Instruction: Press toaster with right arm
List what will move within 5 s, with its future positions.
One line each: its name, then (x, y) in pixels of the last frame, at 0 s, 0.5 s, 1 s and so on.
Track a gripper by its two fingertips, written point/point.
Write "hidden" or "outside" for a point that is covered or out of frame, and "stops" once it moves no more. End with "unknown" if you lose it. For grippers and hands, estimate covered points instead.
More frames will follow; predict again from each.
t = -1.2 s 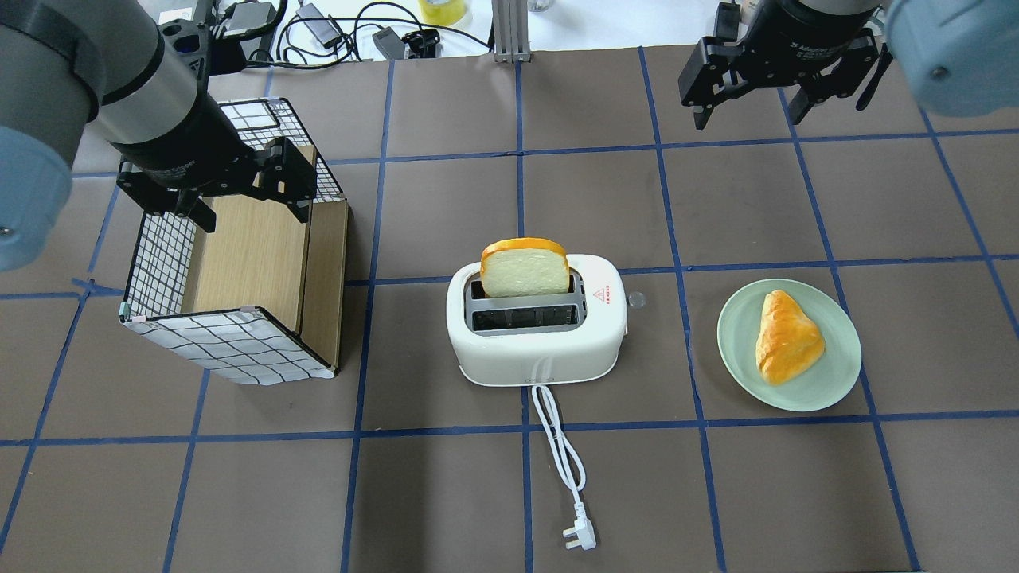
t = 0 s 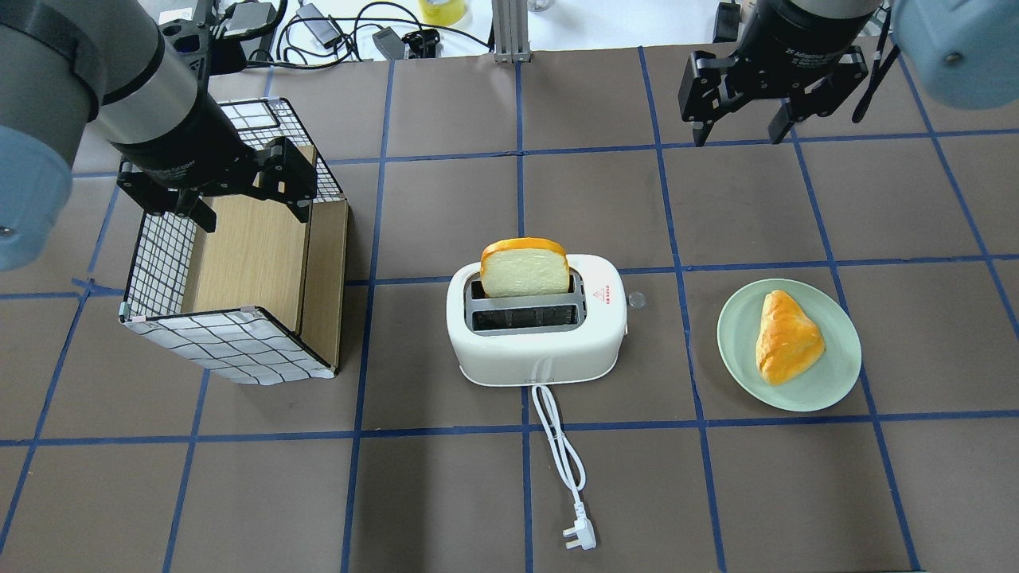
slice of bread: (524, 272) (524, 272) (524, 272) (524, 272) (524, 272) (524, 274) (526, 278) (530, 286) (530, 295) (528, 292) (524, 278)
robot's right gripper: (695, 143)/(772, 141) (694, 199)/(702, 200) (663, 241)/(664, 241) (631, 278)/(631, 278) (629, 288)/(629, 288) (631, 296)/(631, 296) (632, 302)/(632, 302) (634, 307)/(634, 307) (635, 312)/(635, 312) (636, 310)/(636, 311) (652, 280)/(652, 280)

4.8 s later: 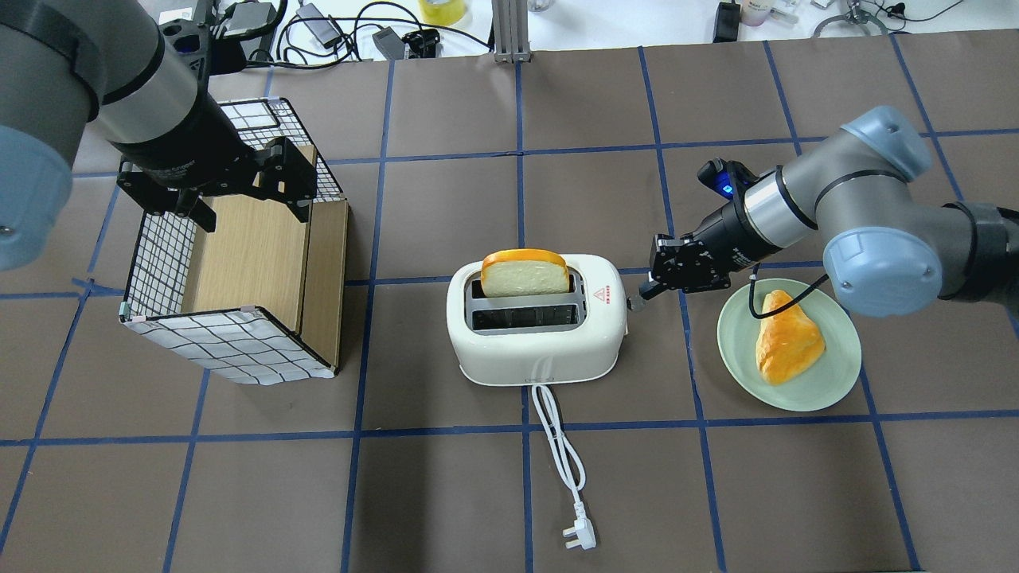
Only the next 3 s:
robot's right gripper: (644, 296)/(645, 296) (677, 246)/(678, 246) (771, 162)/(771, 162) (767, 141)/(767, 141) (742, 140)/(744, 140) (706, 128)/(758, 125) (691, 123)/(778, 117)

